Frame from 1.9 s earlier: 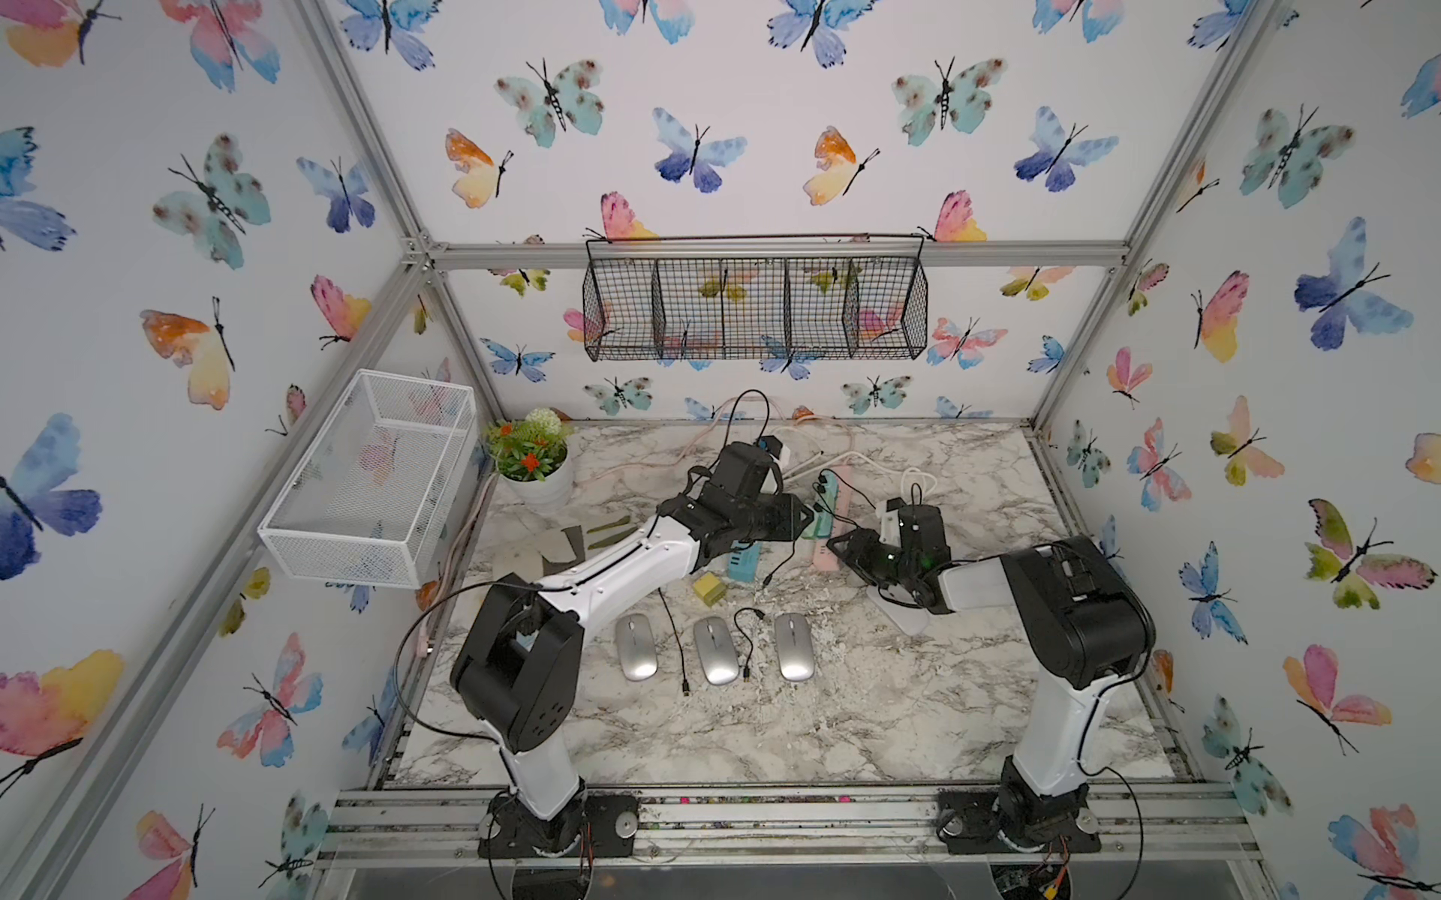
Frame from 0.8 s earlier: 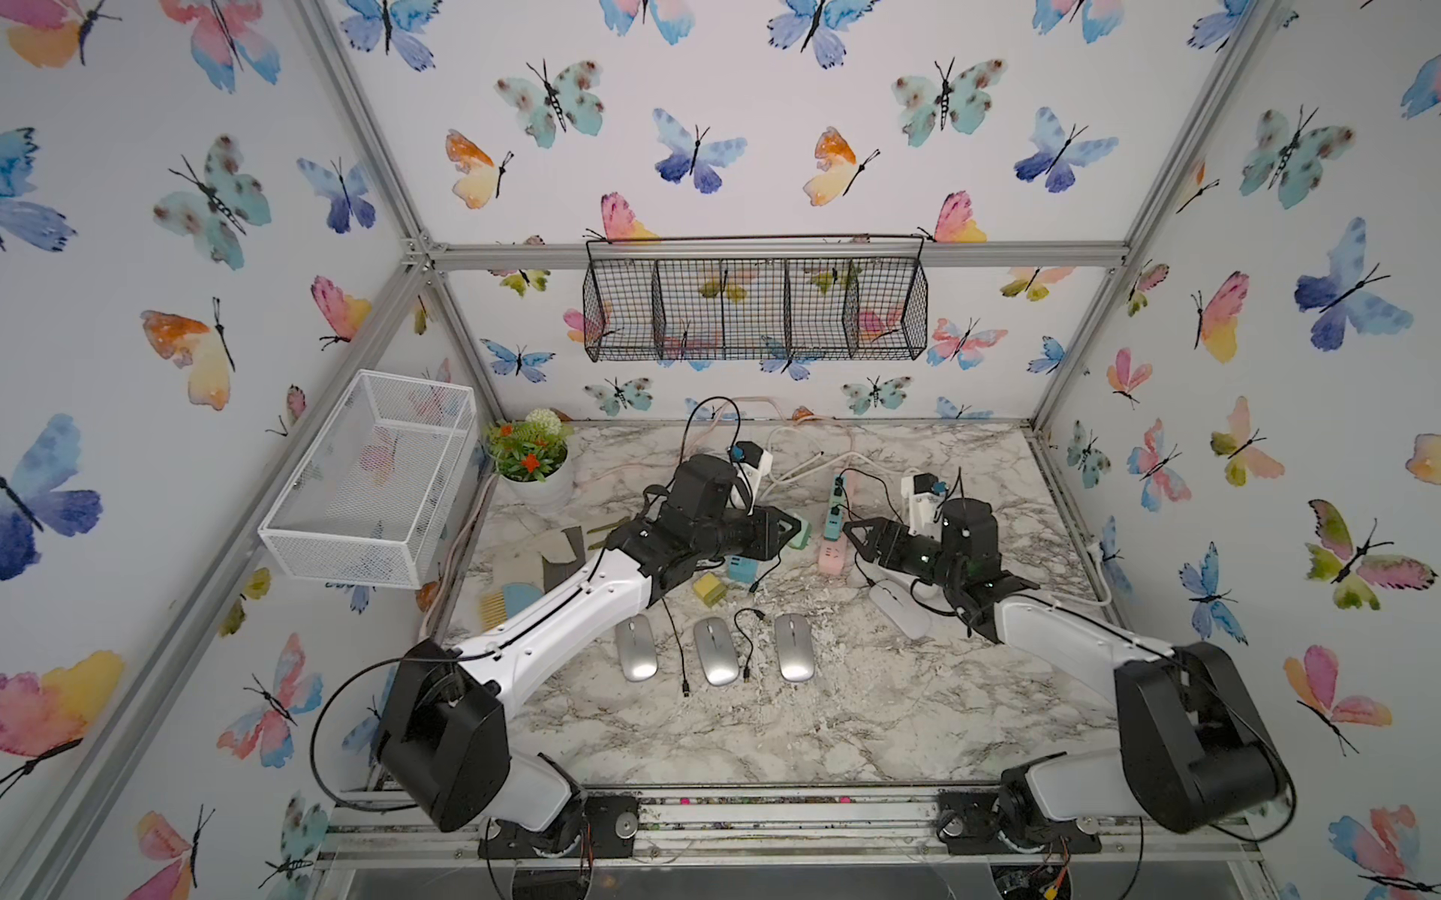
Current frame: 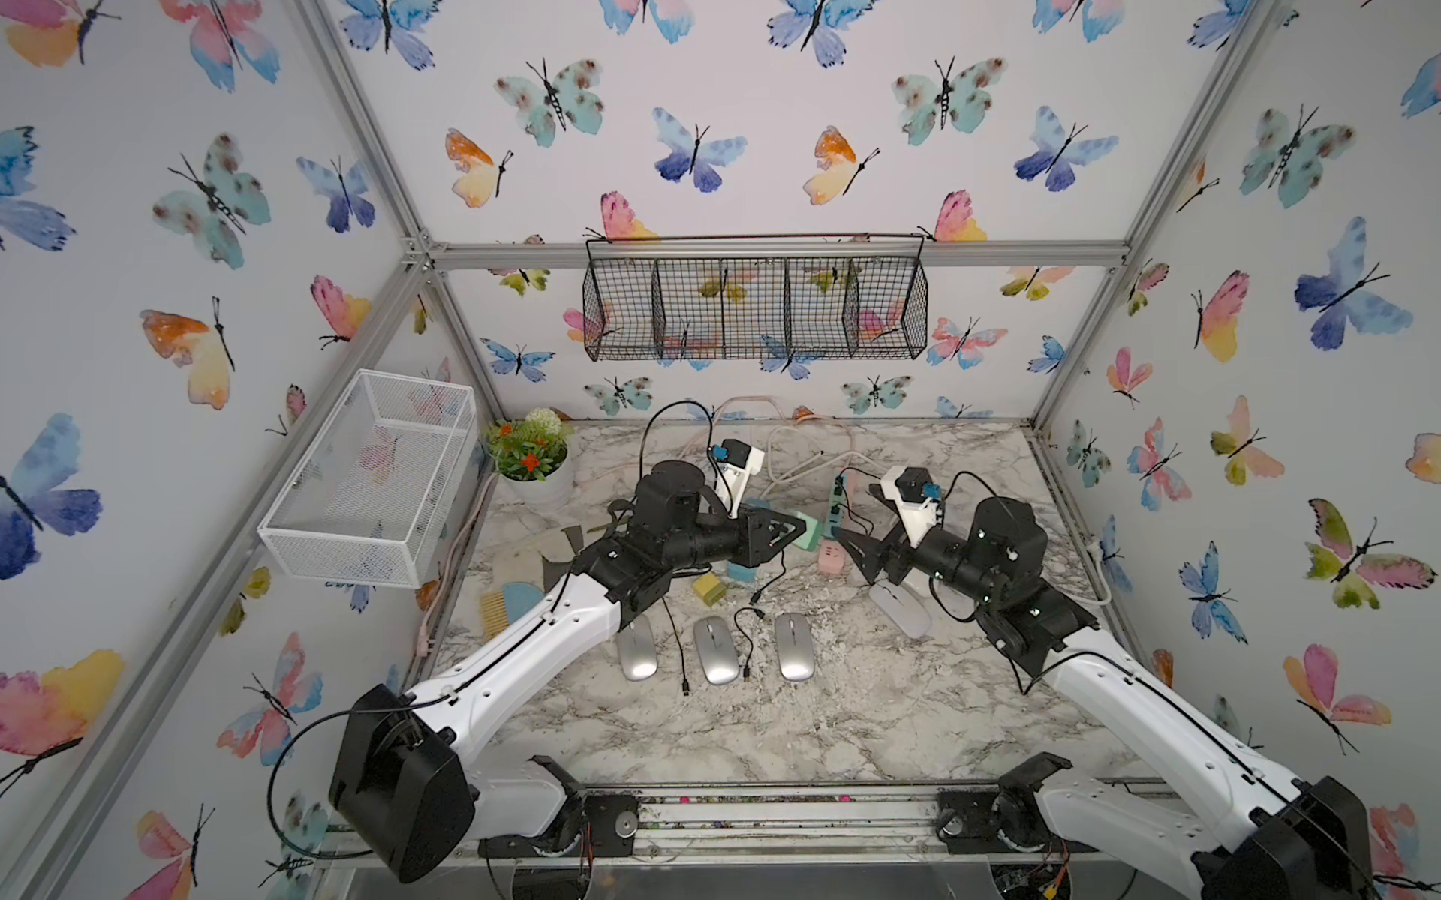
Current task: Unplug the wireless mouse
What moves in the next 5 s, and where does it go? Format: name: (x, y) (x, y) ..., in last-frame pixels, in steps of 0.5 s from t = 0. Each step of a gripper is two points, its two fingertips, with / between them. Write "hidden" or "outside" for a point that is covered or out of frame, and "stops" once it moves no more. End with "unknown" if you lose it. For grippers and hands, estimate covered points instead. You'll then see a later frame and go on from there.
green USB charger: (804, 531) (811, 533) (811, 535) (811, 535) (812, 535) (814, 537) (823, 542) (824, 558) hidden hidden hidden
short black USB cable: (775, 562) (779, 565) (779, 565) (779, 565) (779, 565) (781, 565) (757, 551) (728, 550) (711, 562) stops
robot's left gripper: (791, 523)/(802, 525) (796, 524)/(806, 526) (798, 523)/(808, 525) (780, 517)/(808, 524) (766, 516)/(788, 524) (777, 531)/(779, 532) (746, 513)/(748, 514) (722, 514)/(724, 514) (703, 540)/(705, 540) stops
robot's right gripper: (836, 530)/(872, 491) (813, 554)/(845, 503) (798, 542)/(816, 509) (801, 543)/(815, 516) (807, 544)/(822, 518) (808, 543)/(823, 517) (824, 562)/(839, 538) (815, 567)/(834, 551) (789, 581)/(809, 576) (775, 576)/(795, 571) (774, 578)/(805, 571)

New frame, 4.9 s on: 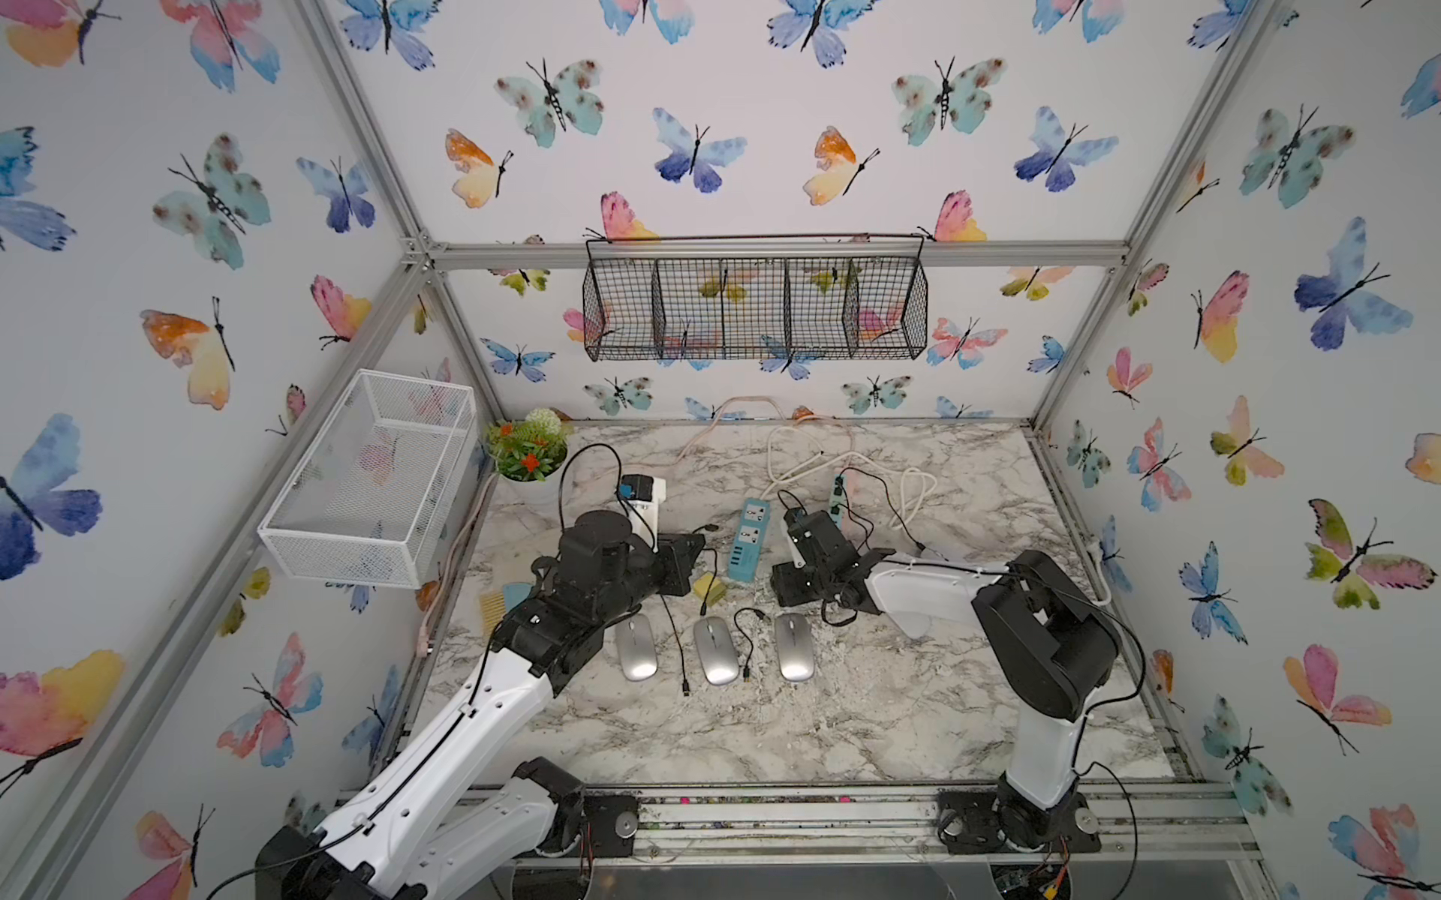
short black USB cable: (709, 562) (729, 553) (780, 553) (794, 557) (797, 560) (804, 569) (828, 606) (852, 645) (845, 641) (838, 636) (834, 633)
robot's left gripper: (701, 540)/(704, 540) (717, 532)/(720, 532) (771, 525)/(773, 525) (782, 533)/(784, 534) (785, 536)/(787, 536) (763, 531)/(797, 535) (677, 510)/(735, 506) (649, 530)/(709, 521) (649, 548)/(708, 539) stops
robot's right gripper: (772, 579)/(801, 572) (792, 571)/(821, 557) (789, 591)/(807, 563) (793, 568)/(807, 545) (791, 557)/(796, 550) (794, 553)/(794, 552) (819, 602)/(819, 602) (845, 634)/(846, 634) (835, 624)/(836, 624) (823, 618)/(825, 617) (807, 613)/(842, 600)

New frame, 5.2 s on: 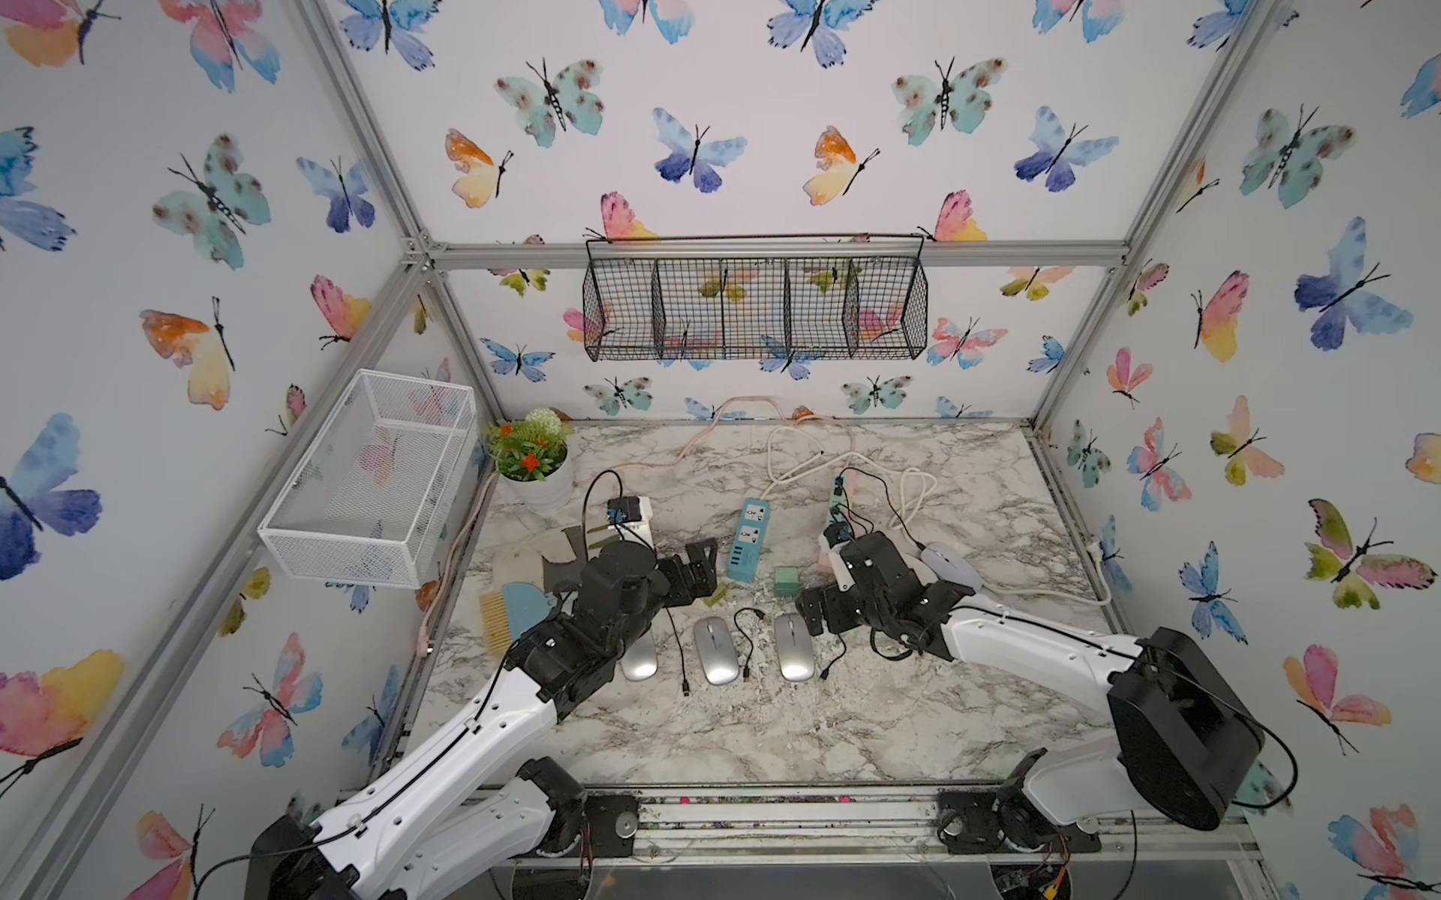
white wireless mouse: hidden hidden (901, 607) (901, 607) (900, 608) (896, 612) (892, 606) (885, 589) (881, 581) stops
robot's left gripper: (656, 552)/(714, 544) (714, 568)/(770, 568) (761, 581)/(815, 587) (724, 570)/(777, 568) (716, 580)/(768, 577) (716, 581)/(768, 578) (714, 579)/(766, 576) (748, 562)/(796, 563) (805, 552)/(846, 550) (836, 561)/(876, 554) (853, 555)/(873, 550)
robot's right gripper: (800, 601)/(848, 585) (844, 582)/(892, 579) (873, 586)/(920, 585) (875, 601)/(917, 595) (871, 612)/(910, 604) (870, 613)/(907, 604) (876, 609)/(906, 603) (865, 607)/(893, 601) (863, 597)/(890, 590) stops

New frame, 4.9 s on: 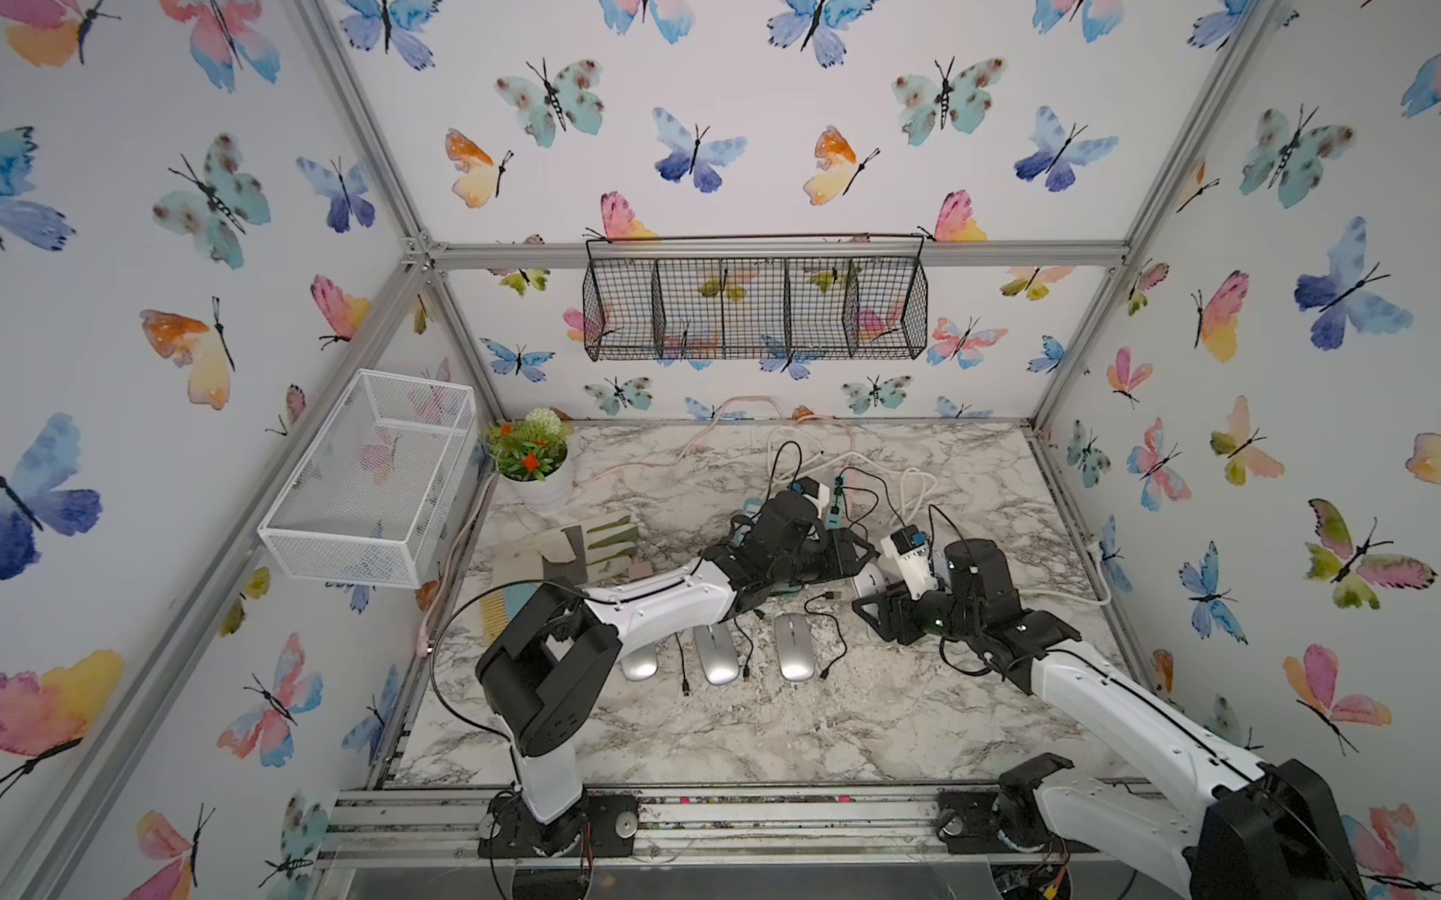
white wireless mouse: (874, 583) (871, 583) (867, 584) (863, 585) (864, 600) (867, 619) (868, 636) (869, 646) stops
robot's left gripper: (849, 557)/(874, 551) (860, 553)/(866, 552) (853, 547)/(856, 546) (847, 550)/(849, 549) (845, 549)/(848, 548) (842, 526)/(845, 525) (829, 550)/(831, 549) (809, 576)/(811, 576) (805, 583)/(808, 583) (808, 610)/(812, 610) (789, 596)/(816, 598)
robot's right gripper: (856, 604)/(880, 592) (857, 604)/(880, 592) (853, 603)/(876, 592) (848, 606)/(871, 595) (846, 606)/(869, 598) (851, 636)/(877, 629) (860, 639)/(889, 635) (854, 649)/(885, 646) (851, 647)/(894, 644) (871, 596)/(892, 598) (860, 575)/(872, 576)

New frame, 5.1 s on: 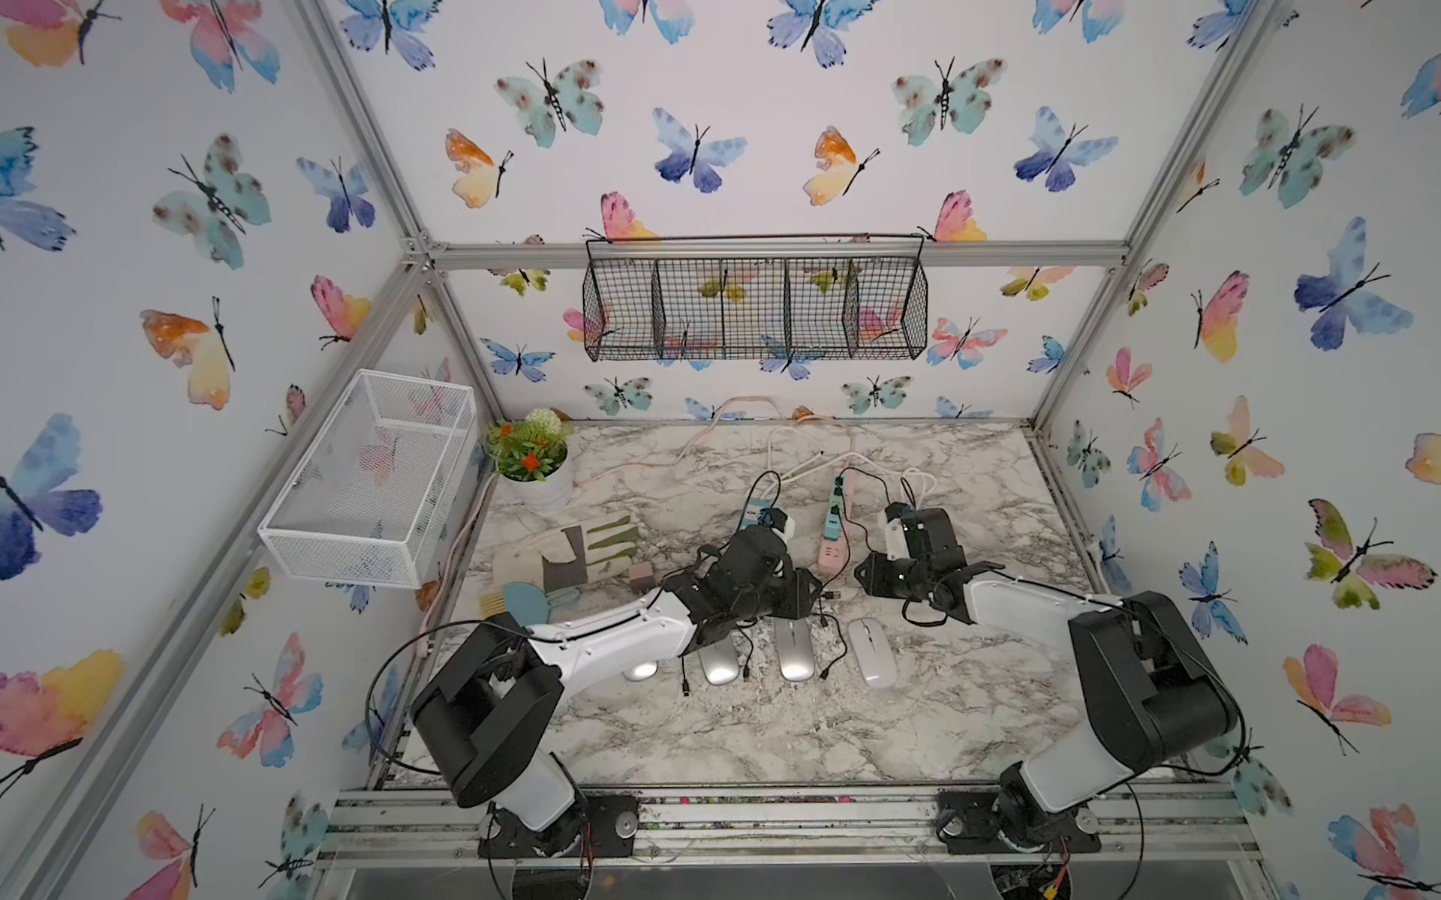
teal USB charger: (833, 524) hidden hidden hidden hidden hidden hidden (829, 495) stops
short black USB cable: (862, 533) (862, 533) (862, 533) (862, 533) (859, 535) (832, 549) (808, 559) stops
robot's left gripper: (792, 584)/(819, 587) (799, 548)/(846, 556) (810, 536)/(857, 546) (811, 535)/(846, 544) (816, 521)/(839, 528) (822, 514)/(837, 518) (820, 510)/(834, 513) (819, 512)/(831, 512) stops
robot's right gripper: (856, 569)/(866, 571) (860, 540)/(862, 541) (863, 529)/(864, 530) (866, 524)/(867, 524) (869, 531)/(870, 532) (871, 553)/(872, 554) (854, 553)/(863, 559) (838, 543)/(849, 553) (833, 541)/(839, 548) stops

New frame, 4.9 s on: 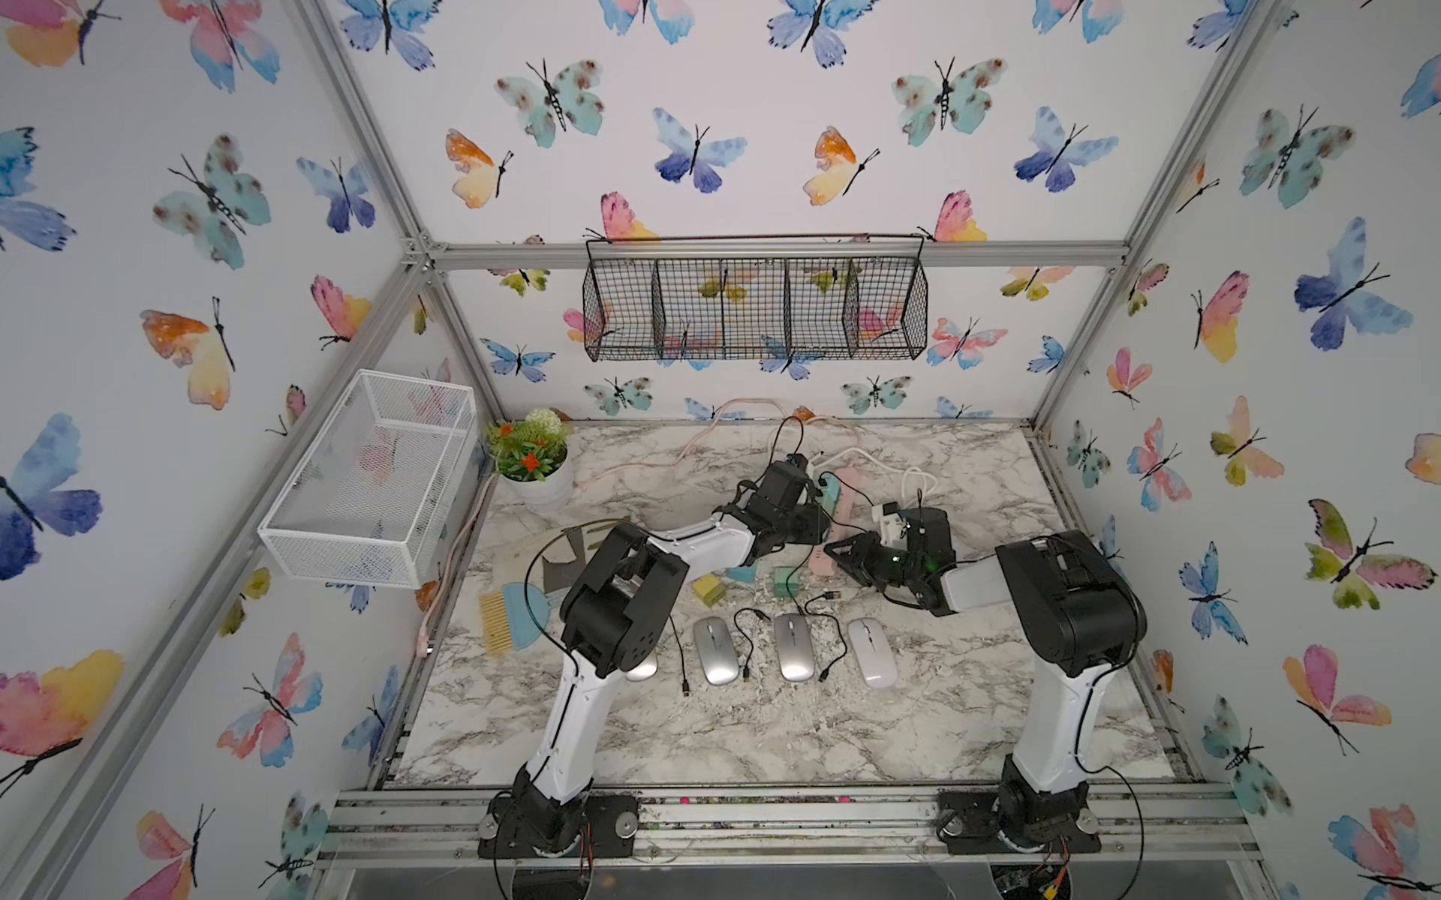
teal USB charger: (826, 502) (825, 503) hidden (824, 504) (823, 504) (822, 504) (807, 499) (791, 493) (788, 495) (767, 501) (768, 506)
short black USB cable: (799, 556) (799, 557) (801, 559) (800, 558) (802, 558) (804, 558) (786, 550) (767, 541) (761, 544) (740, 551) (736, 551)
robot's left gripper: (813, 520)/(825, 520) (813, 522)/(827, 524) (813, 523)/(826, 524) (808, 525)/(821, 525) (807, 525)/(821, 525) (815, 523)/(828, 523) (795, 536)/(808, 535) (784, 485)/(798, 484) (782, 485)/(796, 484) (765, 493)/(779, 494) (766, 496)/(778, 497)
robot's right gripper: (829, 547)/(835, 554) (827, 549)/(833, 556) (826, 550)/(832, 557) (826, 551)/(831, 558) (825, 551)/(831, 558) (829, 548)/(835, 555) (829, 548)/(835, 555) (836, 545)/(846, 554) (840, 544)/(846, 549) (836, 564)/(851, 570) (861, 502)/(904, 493)

